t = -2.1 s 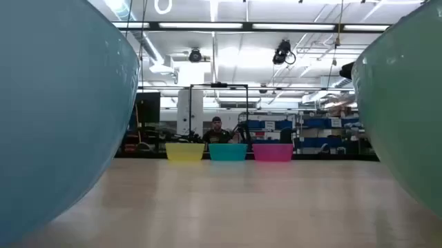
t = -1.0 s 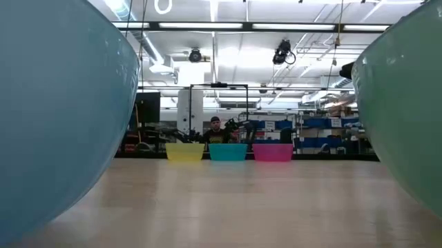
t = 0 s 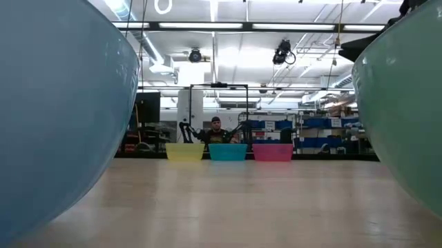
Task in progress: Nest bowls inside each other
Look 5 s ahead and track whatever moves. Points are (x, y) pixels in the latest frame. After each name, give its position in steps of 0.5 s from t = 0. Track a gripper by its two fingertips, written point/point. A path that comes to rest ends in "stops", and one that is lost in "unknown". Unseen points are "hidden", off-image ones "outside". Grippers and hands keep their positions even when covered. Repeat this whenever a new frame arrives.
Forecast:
light blue bowl: (45, 114) (45, 114) (45, 114) (45, 113) (46, 111) (109, 127) (206, 141) (224, 142) stops
robot's left gripper: (94, 47)/(93, 45) (82, 60)/(81, 58) (58, 59)/(55, 55) (62, 118)/(36, 106) (60, 154)/(29, 146) (131, 158)/(130, 157) (209, 140)/(209, 140) (212, 139)/(213, 140) (217, 136)/(220, 136) (239, 71)/(244, 68) outside
robot's right gripper: (339, 48)/(338, 52) (340, 47)/(338, 51) (340, 45)/(338, 49) (341, 44)/(339, 48) (341, 44)/(339, 48) (340, 44)/(339, 48) (341, 43)/(340, 47) (345, 40)/(343, 45) (351, 33)/(343, 49) (352, 41)/(343, 62) outside/(322, 24)

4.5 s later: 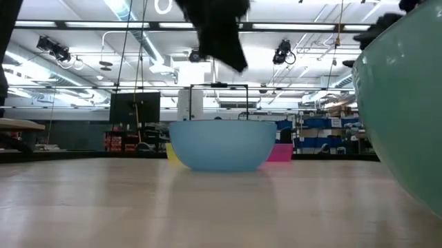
light green bowl: (418, 107) (418, 107) (418, 107) (418, 107) (418, 107) (418, 107) (423, 101) (425, 94) (401, 97) (376, 100) (374, 118)
robot's left gripper: (239, 71)/(244, 68) outside outside outside outside outside outside outside outside outside outside
robot's right gripper: (352, 41)/(343, 62) outside/(322, 24) outside/(410, 53) outside outside outside outside outside (374, 113)/(374, 113) (319, 38)/(319, 38) (382, 88)/(380, 92)

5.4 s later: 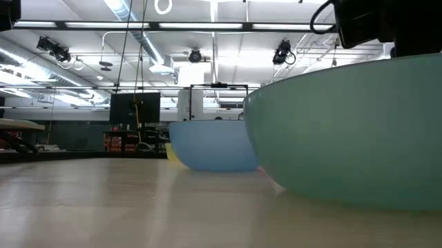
light blue bowl: (223, 145) (223, 145) (223, 145) (226, 144) (228, 143) (232, 143) (242, 144) stops
light green bowl: (373, 133) (373, 133) (373, 69) (323, 86) (272, 102) (234, 118) (242, 129) stops
robot's right gripper: (403, 96)/(402, 115) (410, 124)/(410, 139) (377, 127)/(377, 127) (265, 71)/(265, 71) (246, 97)/(246, 97) (245, 119)/(245, 119) (245, 113)/(248, 116) (230, 61)/(236, 72) outside outside outside/(322, 2)

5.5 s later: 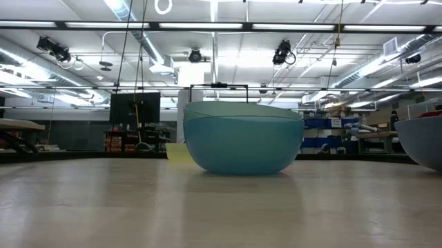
light blue bowl: (244, 145) (244, 145) (244, 145) (244, 145) (244, 145) (242, 145) (233, 145) (226, 145) stops
light green bowl: (243, 131) (243, 131) (243, 131) (243, 131) (243, 131) (241, 130) (233, 126) (226, 122) stops
pink bowl: hidden hidden hidden hidden hidden (237, 76) (235, 111) (229, 113) stops
robot's left gripper: outside outside outside (72, 20)/(71, 20) (188, 23)/(188, 22) (231, 79)/(231, 78) (231, 117)/(231, 117) (218, 112)/(213, 112) (205, 39)/(202, 31) outside outside
robot's right gripper: outside outside outside outside outside outside outside outside outside/(376, 4) outside outside

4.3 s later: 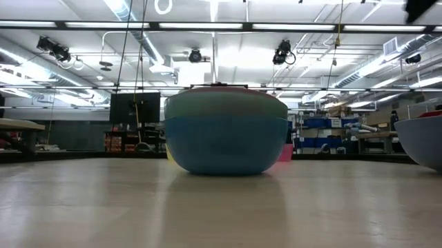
light blue bowl: (226, 145) (226, 145) (226, 145) (226, 145) (226, 145) (226, 145) (226, 145) (231, 145) (239, 145) stops
light green bowl: (226, 122) (226, 122) (226, 122) (226, 122) (226, 122) (226, 122) (226, 122) (231, 122) (239, 122) stops
pink bowl: (228, 114) (228, 114) (228, 114) (228, 114) (228, 114) (228, 114) (228, 114) (233, 115) (242, 115) (246, 115) (246, 115)
gray bowl: (434, 143) (434, 143) (434, 143) (406, 131) (371, 116) (323, 96) (255, 70) (235, 70) (246, 88) (250, 96) (250, 97)
robot's right gripper: (412, 10)/(412, 22) outside outside outside (389, 121)/(389, 122) (304, 49)/(304, 49) (241, 27)/(241, 27) (235, 71)/(235, 71) (243, 75)/(243, 77) (235, 44)/(236, 58) (396, 8)/(383, 30)

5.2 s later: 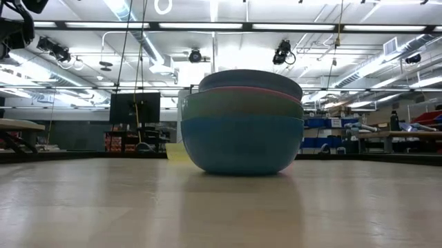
dark green bowl: hidden hidden hidden hidden (385, 84) (293, 37) (257, 70) (257, 74) (257, 74) (257, 79) (256, 85)
robot's right gripper: outside outside outside outside (434, 100)/(434, 100) (288, 24)/(288, 24) (253, 66)/(253, 66) (249, 47)/(248, 58) (257, 37)/(256, 40) (254, 53)/(254, 53) (251, 67)/(251, 67)

